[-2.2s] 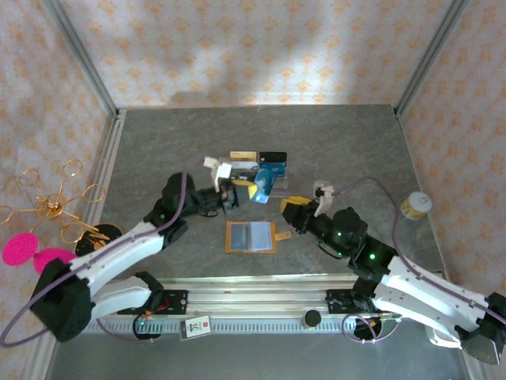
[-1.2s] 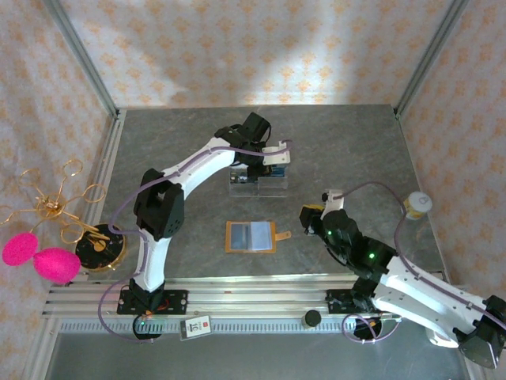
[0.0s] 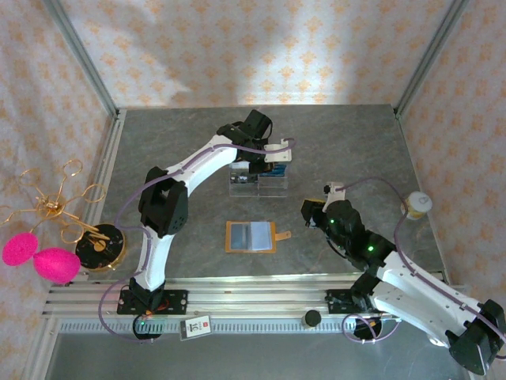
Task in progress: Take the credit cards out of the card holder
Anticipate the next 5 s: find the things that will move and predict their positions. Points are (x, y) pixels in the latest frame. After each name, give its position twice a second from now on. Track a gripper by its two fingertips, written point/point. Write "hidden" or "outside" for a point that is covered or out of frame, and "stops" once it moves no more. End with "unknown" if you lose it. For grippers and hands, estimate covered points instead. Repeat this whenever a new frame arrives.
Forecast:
blue credit card: (239, 236) (239, 236) (239, 236) hidden hidden hidden (241, 234) (251, 236) (258, 236) stops
robot's left gripper: (271, 165)/(271, 165) (270, 164)/(271, 168) (270, 132)/(275, 140) (219, 160)/(242, 164) (203, 171)/(219, 173) (209, 182)/(220, 182) (221, 218)/(221, 218) (237, 236)/(237, 236) (260, 230)/(263, 230) (241, 233)/(242, 232) (241, 222)/(243, 222)
robot's right gripper: (305, 201)/(309, 201) (304, 200)/(309, 201) (289, 208)/(301, 208) (245, 230)/(256, 224) (234, 235)/(244, 227) (239, 231)/(239, 231) (244, 230)/(244, 230) (247, 227)/(255, 225) (271, 222)/(278, 221) (272, 224)/(275, 223) (275, 235)/(277, 235)

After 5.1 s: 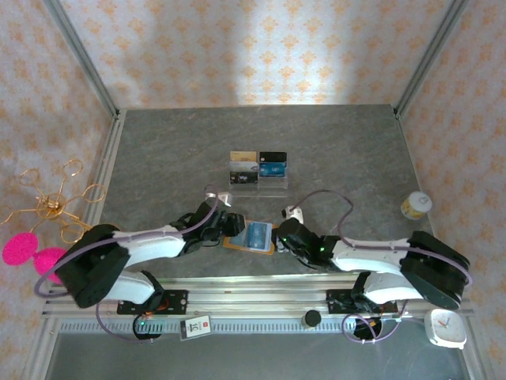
robot's left gripper: (238, 221)/(243, 221) (247, 223)/(253, 223) (246, 229)/(251, 229) (249, 229)/(252, 229) (243, 231)/(243, 231) (243, 227)/(248, 226) (245, 227)/(251, 227) (242, 227)/(249, 227) (241, 226)/(248, 226) (241, 228)/(244, 228) (241, 229)/(241, 229)
robot's right gripper: (275, 232)/(278, 231) (273, 232)/(273, 232) (270, 232)/(270, 232) (269, 232)/(269, 232) (269, 231)/(269, 231) (270, 231)/(271, 231) (268, 233)/(269, 233) (263, 231)/(263, 231) stops

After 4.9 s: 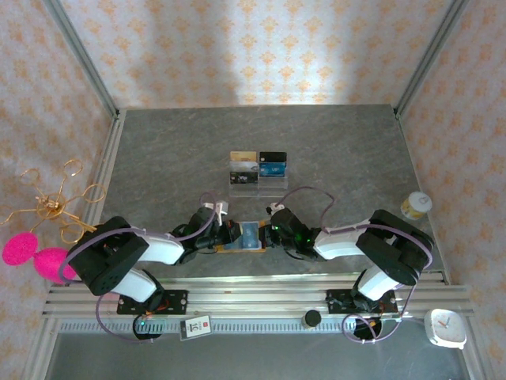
blue credit card: (250, 235) (251, 235) (252, 236) (253, 236) (251, 236) (248, 236) (245, 234) (247, 229) (250, 225) (253, 221) (253, 215)
robot's left gripper: (242, 229)/(242, 229) (234, 227)/(234, 227) (243, 226)/(249, 225) (240, 228)/(247, 228) (241, 228)/(246, 228) (242, 228)/(242, 228) (237, 226)/(237, 226) (239, 221)/(239, 221) (245, 217)/(245, 217) (244, 215)/(247, 217) (243, 212)/(244, 216)
robot's right gripper: (260, 232)/(260, 232) (263, 232)/(263, 232) (264, 232)/(268, 231) (260, 233)/(261, 233) (257, 233)/(257, 233) (258, 233)/(258, 233) (261, 232)/(261, 232) (255, 226)/(267, 222) (254, 229)/(263, 223) (256, 223)/(256, 223) (255, 216)/(255, 216)

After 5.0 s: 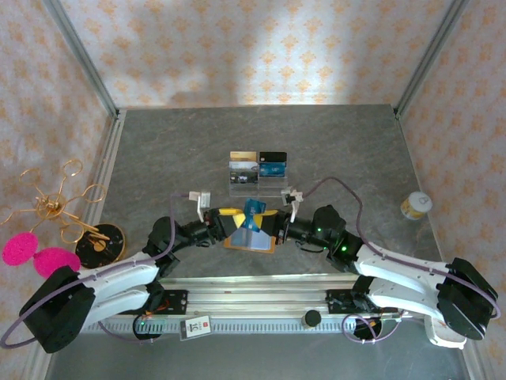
blue credit card: (253, 215) (251, 211) (262, 185) (265, 179) (269, 174) (273, 168) stops
robot's left gripper: (242, 212)/(244, 216) (248, 216)/(248, 217) (258, 194)/(258, 194) (269, 161)/(269, 161) (265, 159)/(265, 159) (265, 167)/(265, 168) (267, 165)/(267, 165) (269, 163)/(269, 163) (268, 162)/(268, 162) (266, 167)/(266, 167) (266, 162)/(266, 167)
robot's right gripper: (255, 217)/(255, 217) (254, 212)/(254, 212) (274, 203)/(283, 199) (297, 204)/(306, 204) (304, 205)/(313, 206) (312, 195)/(320, 198) stops

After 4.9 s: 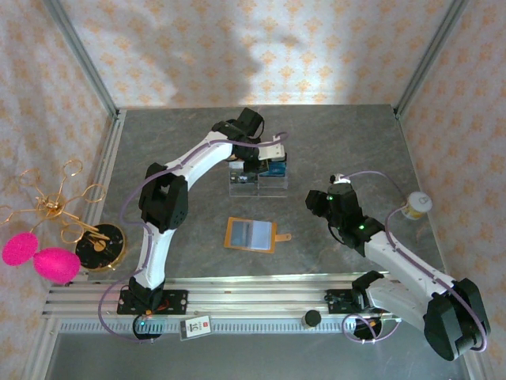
blue credit card: (239, 234) (239, 234) (239, 234) hidden hidden hidden (250, 237) stops
robot's left gripper: (266, 164)/(266, 169) (268, 135)/(272, 142) (224, 174)/(232, 176) (200, 185)/(209, 185) (207, 198)/(213, 198) (227, 223)/(227, 223) (244, 232)/(244, 232) (255, 230)/(257, 230) (243, 233)/(249, 233) stops
robot's right gripper: (311, 194)/(319, 197) (293, 200)/(305, 201) (244, 228)/(256, 222) (234, 230)/(245, 223) (240, 228)/(240, 228) (244, 230)/(244, 230) (244, 229)/(252, 226) (271, 224)/(277, 223) (272, 230)/(275, 229) (272, 231)/(274, 230) (268, 232)/(268, 232)

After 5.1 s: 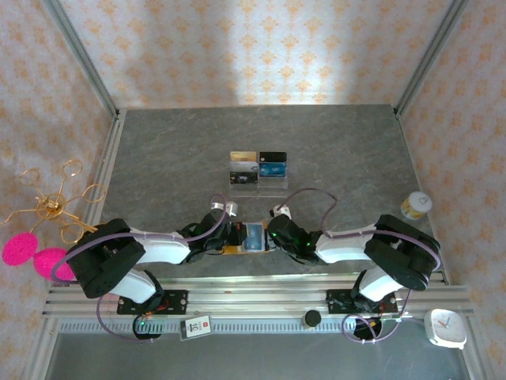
blue credit card: (253, 237) (247, 236) (246, 238) (244, 240) (244, 241) (244, 241) (244, 241) (243, 241) (242, 241) (241, 241) (232, 238)
robot's left gripper: (247, 230)/(247, 230) (240, 228)/(240, 228) (238, 235)/(239, 235) (237, 235)/(239, 235) (234, 239)/(237, 239) (236, 241)/(239, 240) (233, 237)/(233, 237) (228, 242)/(233, 242) (234, 241)/(238, 241) (237, 239)/(237, 239) (226, 235)/(226, 235)
robot's right gripper: (268, 232)/(268, 232) (268, 232)/(268, 232) (260, 230)/(265, 229) (254, 234)/(254, 234) (253, 234)/(253, 234) (253, 233)/(253, 233) (254, 233)/(254, 233) (254, 233)/(254, 233) (254, 233)/(254, 233) (254, 232)/(254, 232) (254, 232)/(258, 231)

